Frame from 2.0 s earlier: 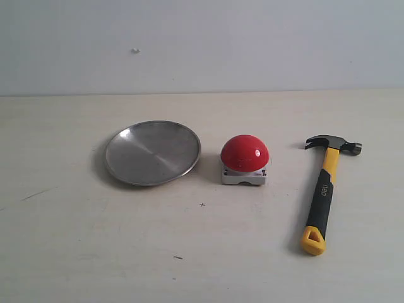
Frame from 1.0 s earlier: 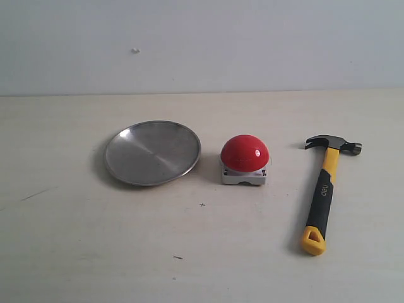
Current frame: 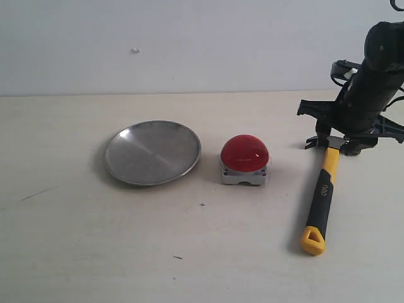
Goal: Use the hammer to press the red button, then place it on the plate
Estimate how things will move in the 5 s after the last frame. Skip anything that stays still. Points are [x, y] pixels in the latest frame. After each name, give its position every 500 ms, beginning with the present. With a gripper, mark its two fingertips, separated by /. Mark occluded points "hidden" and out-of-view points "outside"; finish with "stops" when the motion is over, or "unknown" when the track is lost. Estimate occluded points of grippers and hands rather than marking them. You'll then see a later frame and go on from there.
yellow and black claw hammer: [326, 192] [327, 193] [328, 194] [330, 195] [331, 169] [332, 153] hidden hidden hidden [403, 131] [403, 131]
robot's left gripper: outside outside outside outside outside outside outside outside outside outside [190, 148]/[199, 152]
robot's right gripper: [342, 148]/[371, 159] [347, 164]/[376, 177] [343, 166]/[370, 178] [348, 168]/[366, 176] [350, 164]/[367, 170] [345, 76]/[364, 81] outside outside outside outside outside

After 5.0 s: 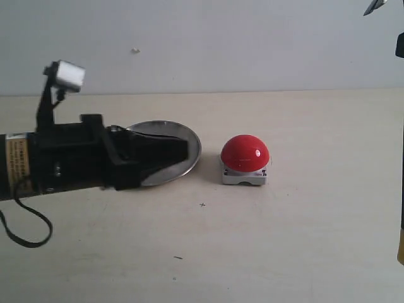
yellow and black claw hammer: [403, 131] [403, 132] [402, 133] [394, 130] [357, 109] [320, 89] [225, 136] [208, 146] [201, 148] [191, 151] [189, 168]
robot's left gripper: [190, 148]/[199, 152] [366, 146]/outside outside outside outside [324, 110]/[342, 108] [225, 156]/[241, 162] [202, 163]/[217, 171] [191, 164]/[206, 174] [188, 171]/[202, 181] [185, 183]/[198, 191]

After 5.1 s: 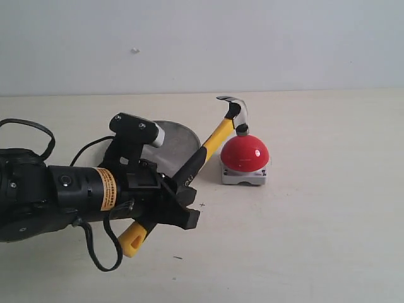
yellow and black claw hammer: [189, 172] [186, 175] [183, 178] [169, 167] [109, 103] [67, 107] [89, 141] [112, 175] [136, 132] [169, 116] [149, 125]
robot's left gripper: [185, 190]/[199, 197] [184, 148]/[198, 154] [184, 152]/[198, 159] [180, 184]/[194, 189] [110, 122]/[126, 123] [73, 126]/[90, 124] [110, 159]/[126, 160] [113, 188]/[127, 195] [137, 136]/[152, 140] [171, 136]/[184, 136] [137, 127]/[145, 123]

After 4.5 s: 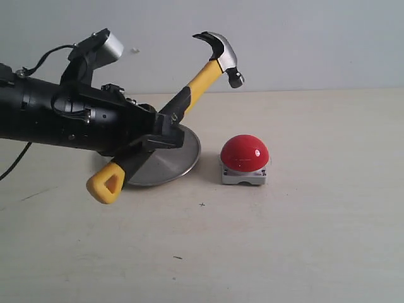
yellow and black claw hammer: [169, 116] [149, 125] [129, 134] [121, 140] [133, 137] [144, 139] [145, 145] [152, 153] stops
robot's left gripper: [171, 136]/[184, 136] [137, 127]/[145, 123] [148, 158]/[155, 152] [129, 156]/[136, 149] [131, 157]/[139, 152] [140, 153]/[150, 150] [148, 164]/[157, 161] [146, 165]/[163, 159] [132, 152]/[150, 146] [125, 138]/[127, 138] [88, 125]/[89, 125]

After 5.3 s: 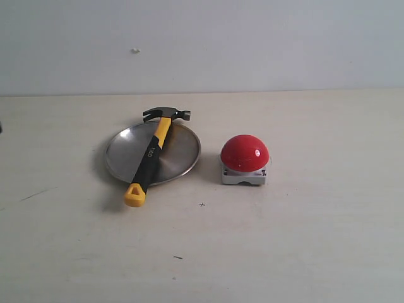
robot's left gripper: [2, 119]/[3, 119] outside outside outside outside stops

